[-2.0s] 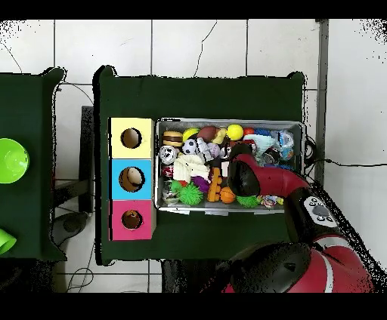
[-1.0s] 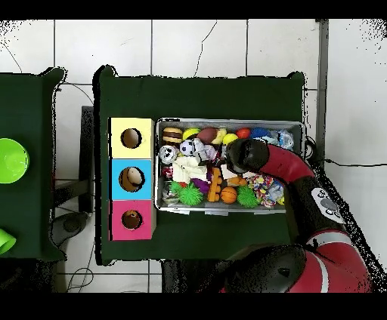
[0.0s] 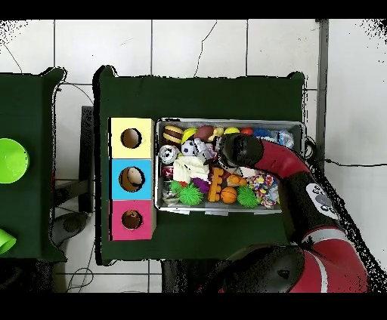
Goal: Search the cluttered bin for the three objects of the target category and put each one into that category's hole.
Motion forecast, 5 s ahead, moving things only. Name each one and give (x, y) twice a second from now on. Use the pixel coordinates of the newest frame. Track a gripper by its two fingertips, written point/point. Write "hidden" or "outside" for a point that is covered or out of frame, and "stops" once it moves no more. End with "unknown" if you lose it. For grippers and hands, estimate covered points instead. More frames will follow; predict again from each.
yellow plush duck: (216, 133) (216, 133) (216, 133) (216, 133) (214, 134) (213, 134) (213, 136) (213, 140) (213, 141) (213, 143) (212, 153)
brown toy football: (204, 133) (204, 133) (204, 133) (204, 133) (203, 133) (203, 133) (202, 134) (199, 137) stops
white toy robot: (203, 150) (203, 150) (203, 150) (202, 150) (202, 150) (202, 150) (202, 150) (201, 152) (201, 153) (201, 153) (196, 155)
gripper: (218, 142)/(229, 143) (218, 142)/(229, 143) (218, 142)/(229, 143) (218, 141)/(228, 142) (218, 140)/(229, 140) (216, 128)/(227, 129) (215, 124)/(226, 125) (213, 134)/(224, 135) (216, 135)/(219, 135) (216, 137)/(216, 137) (212, 149)/(212, 149)

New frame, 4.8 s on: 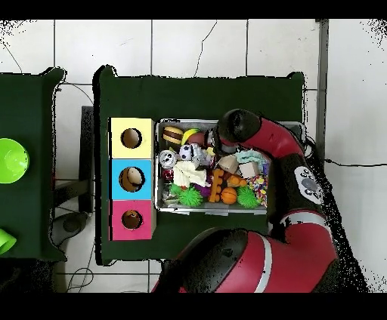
yellow plush duck: (213, 150) (211, 159) stops
gripper: (213, 146)/(213, 146) (212, 154)/(212, 154) (208, 159)/(208, 159) (193, 167)/(193, 167) (209, 142)/(221, 141) (237, 138)/(250, 137) (234, 173)/(246, 173) (239, 152)/(251, 153) (236, 147)/(248, 150) (223, 146)/(235, 149) (215, 144)/(226, 147)

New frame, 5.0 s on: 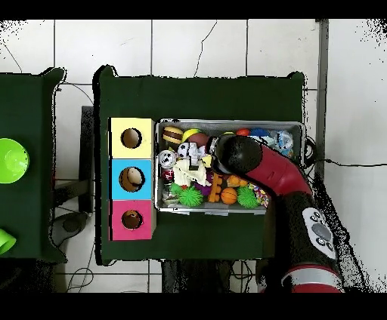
yellow plush duck: (212, 159) (212, 161) (213, 163) (213, 166) (214, 169) (215, 170) (217, 172) (222, 172) stops
gripper: (215, 145)/(227, 148) (211, 147)/(222, 150) (204, 158)/(215, 161) (201, 178)/(213, 180) (204, 186)/(215, 187) (215, 188)/(226, 187) (221, 184)/(232, 182) (232, 171)/(244, 171) (236, 161)/(249, 162) (224, 163)/(236, 166) (221, 169)/(233, 170)

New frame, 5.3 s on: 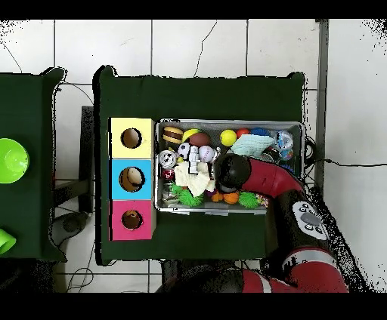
yellow plush duck: (223, 173) (222, 173) (220, 176) (215, 175) (209, 169) (184, 197) (157, 232) (152, 240) (144, 254) (134, 273) (129, 280)
gripper: (218, 173)/(229, 173) (219, 178)/(224, 178) (219, 179)/(221, 179) (214, 189)/(216, 189) (209, 174)/(211, 173) (183, 192)/(185, 192) (157, 234)/(159, 234) (155, 234)/(157, 234) (148, 250)/(149, 250) (131, 275)/(133, 275) (131, 277)/(133, 277)

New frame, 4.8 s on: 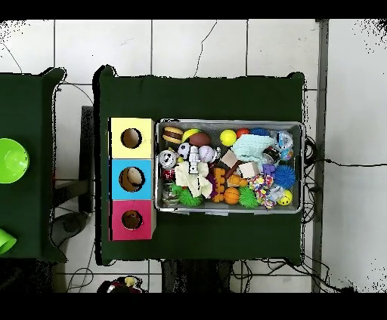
yellow plush duck: (129, 283) (129, 277) (127, 277) (129, 259) (132, 246) (131, 245) (128, 231) (129, 216) (140, 213) (146, 212) (146, 212)
gripper: (131, 279)/(132, 280) (131, 274)/(133, 274) (131, 276)/(132, 276) (132, 261)/(133, 262) (135, 241)/(137, 242) (134, 244)/(135, 244) (129, 234)/(130, 234) (130, 212)/(131, 213) (143, 212)/(144, 213) (149, 211)/(149, 211) (148, 211)/(149, 212)

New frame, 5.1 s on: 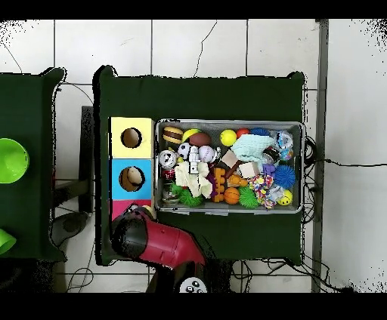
yellow plush duck: (146, 213) (140, 214) (132, 219) (133, 219) (133, 220) stops
gripper: (148, 211)/(149, 212) (143, 213)/(144, 214) (129, 217)/(130, 217) (134, 218)/(135, 218) (133, 216)/(135, 218) (131, 219)/(135, 222) (127, 224)/(133, 227) (138, 221)/(148, 228) (143, 229)/(153, 235) (181, 238)/(193, 243) unknown

